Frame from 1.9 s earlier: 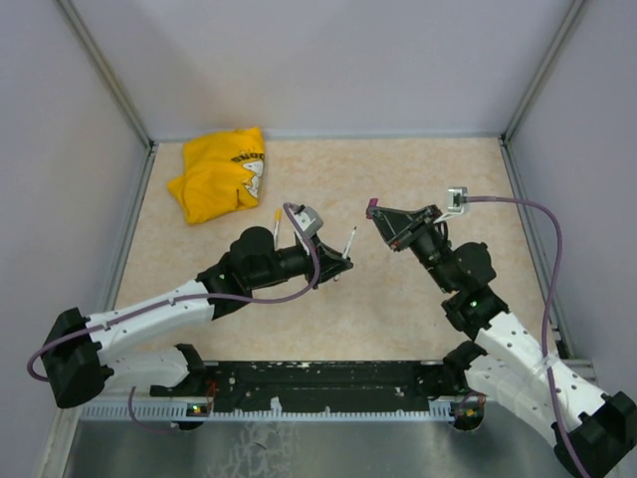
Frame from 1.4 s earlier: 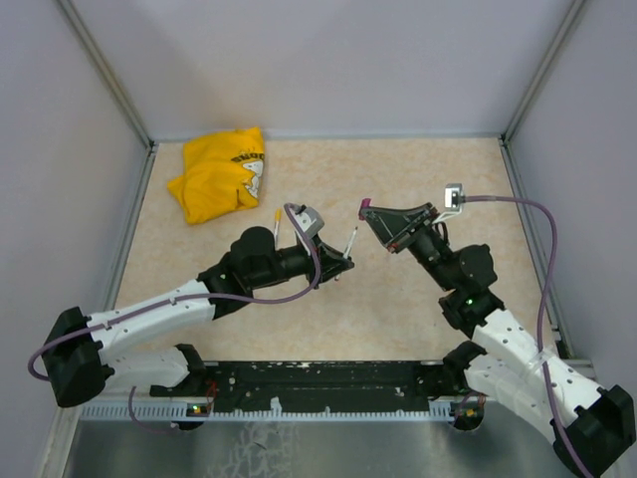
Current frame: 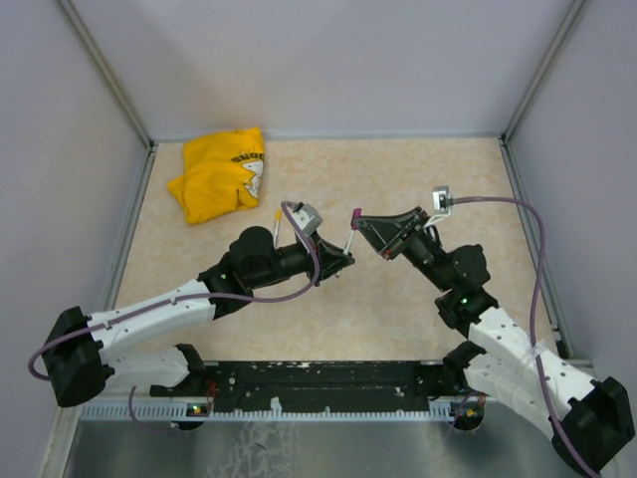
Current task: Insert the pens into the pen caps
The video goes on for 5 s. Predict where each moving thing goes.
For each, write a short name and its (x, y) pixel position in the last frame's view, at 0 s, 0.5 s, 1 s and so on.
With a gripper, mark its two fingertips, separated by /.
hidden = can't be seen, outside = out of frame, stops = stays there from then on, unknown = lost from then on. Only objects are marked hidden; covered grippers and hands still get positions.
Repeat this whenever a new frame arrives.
magenta pen cap: (355, 217) (354, 218) (351, 219) (351, 216) (355, 220) (359, 226) (362, 223) (366, 225) (361, 234) stops
robot's left gripper: (353, 258)/(354, 259) (354, 256)/(355, 257) (355, 250)/(355, 251) (354, 248)/(354, 249) (358, 251)/(359, 252) (361, 255)/(362, 256) (363, 249)/(363, 250) (367, 246)/(367, 247) (361, 254)/(362, 255) (356, 260)/(357, 262) (355, 259)/(356, 260)
robot's right gripper: (355, 217)/(356, 216) (353, 219)/(354, 217) (349, 225)/(352, 221) (361, 219)/(371, 212) (354, 203)/(364, 198) (352, 207)/(357, 205) (355, 205)/(357, 204) (358, 206)/(360, 205) (351, 219)/(353, 217) stops

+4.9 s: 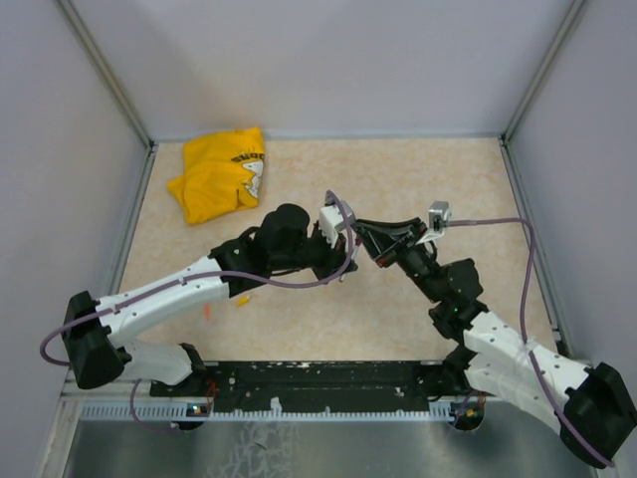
white pen: (349, 262) (353, 237) (352, 231) (346, 217) (316, 226) (297, 233) stops
magenta pen cap: (358, 241) (358, 214) (359, 209) (350, 192) (319, 199) (301, 207) (304, 210) hidden hidden hidden (299, 217)
robot's left gripper: (356, 260)/(357, 261) (360, 235)/(361, 236) (359, 228)/(360, 230) (354, 219)/(355, 221) (323, 222)/(324, 223) (296, 243)/(298, 243) (297, 241)/(298, 241) (292, 238)/(293, 239) (292, 238)/(294, 238) (291, 237)/(297, 238) (289, 217)/(299, 218)
robot's right gripper: (351, 225)/(353, 224) (349, 196)/(351, 195) (352, 189)/(354, 187) (361, 203)/(370, 196) (370, 222)/(380, 219) (364, 231)/(373, 229) (368, 233)/(377, 231) (368, 236)/(378, 234) (369, 237)/(378, 236) (369, 238)/(378, 236) (367, 243)/(377, 241)

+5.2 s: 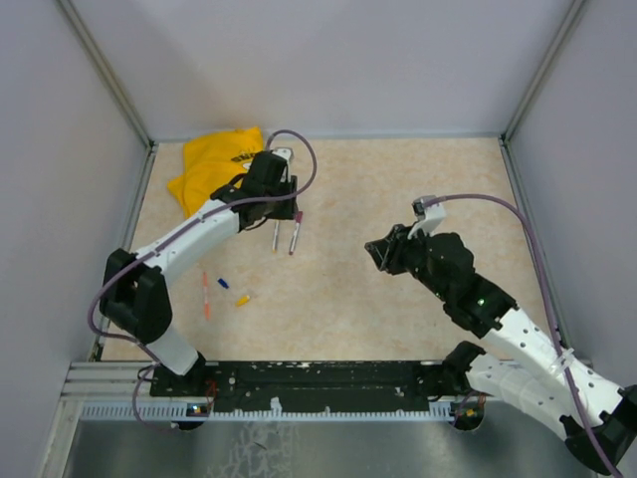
thin orange pen: (206, 296) (206, 296) (206, 296) (206, 296) (206, 296) (206, 296) (206, 296) (206, 296) (206, 296) (206, 296) (219, 273)
robot's left gripper: (284, 210)/(295, 210) (266, 230)/(290, 232) (251, 237)/(283, 235) (219, 244)/(250, 233) (206, 251)/(236, 237) (201, 258)/(230, 243) (185, 272)/(207, 258) (194, 279)/(208, 271) (197, 286)/(207, 281) (201, 287)/(204, 285) (199, 274)/(200, 274)
robot's right gripper: (367, 244)/(376, 242) (360, 253)/(371, 252) (357, 261)/(378, 262) (364, 264)/(386, 264) (375, 260)/(396, 262) (396, 257)/(417, 264) (392, 263)/(412, 269) (389, 260)/(409, 265) (388, 259)/(408, 265) stops

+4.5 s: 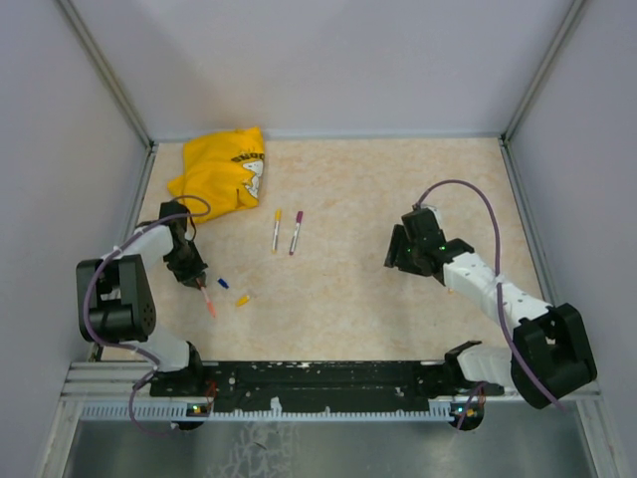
thin orange pen: (206, 296) (220, 271) (239, 247) (297, 245) (342, 247) (346, 241) (346, 232) (340, 230) (333, 229) (323, 232) (310, 238)
robot's left gripper: (202, 286)/(204, 285) (199, 272)/(200, 271) (234, 230)/(235, 230) (330, 238)/(330, 238) (347, 235)/(347, 235) (348, 232)/(348, 232) (344, 230)/(352, 232) (348, 230)/(348, 230) (339, 227)/(339, 227) (323, 232)/(323, 232) (316, 233)/(316, 233)
robot's right gripper: (387, 261)/(407, 266) (383, 258)/(402, 261) (367, 247)/(384, 247) (343, 257)/(358, 255) (343, 255)/(352, 253) (341, 258)/(343, 258) (340, 247)/(341, 247) (339, 245)/(340, 245) (342, 247)/(351, 245) (365, 248)/(379, 249) (392, 250)/(407, 255)

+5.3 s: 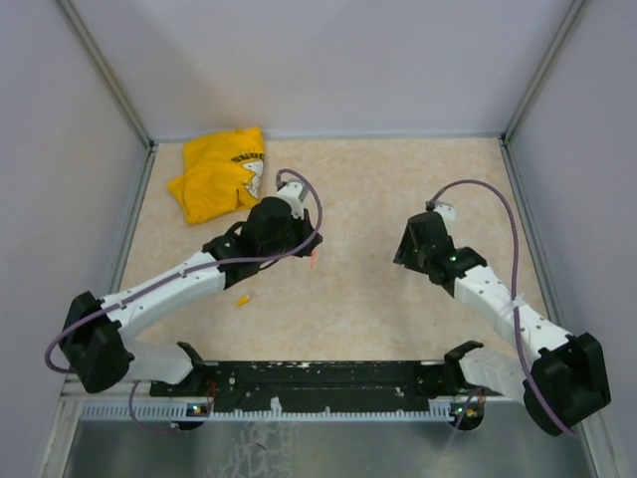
thin orange pen: (315, 242) (313, 243) (302, 237) (299, 237) (298, 238) (278, 231) (268, 230) stops
robot's left gripper: (319, 238)/(319, 238) (322, 243)/(322, 243) (305, 236)/(305, 236) (302, 235)/(302, 235) (301, 237)/(301, 237) (281, 230)/(281, 230) (271, 228)/(271, 228) stops
robot's right gripper: (398, 254)/(413, 259) (386, 253)/(400, 255) (384, 255)/(394, 255) (385, 254)/(390, 254) (380, 259)/(383, 259) (344, 282)/(345, 281) (336, 298)/(338, 294) (325, 284)/(334, 274) (314, 318)/(329, 309) (315, 326)/(332, 319) (319, 328)/(336, 321)

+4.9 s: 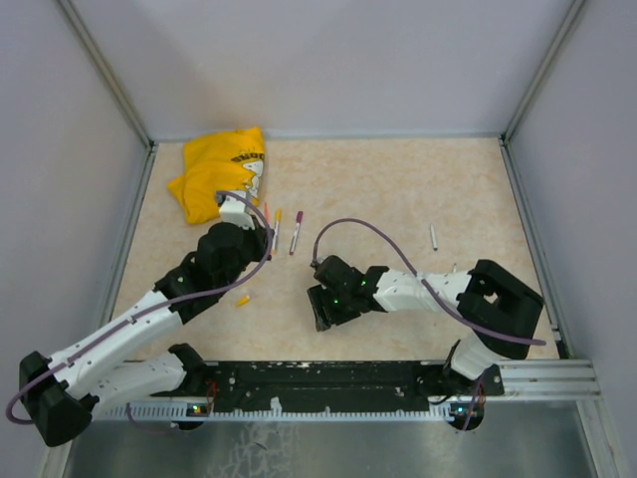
robot's right gripper: (318, 328)/(335, 321) (324, 323)/(341, 315) (323, 306)/(342, 301) (326, 289)/(347, 292) (330, 298)/(351, 302) (327, 303)/(347, 307) (330, 307)/(346, 309) (332, 307)/(343, 307) (336, 308)/(344, 302) (335, 312)/(347, 296) (318, 285)/(337, 274)

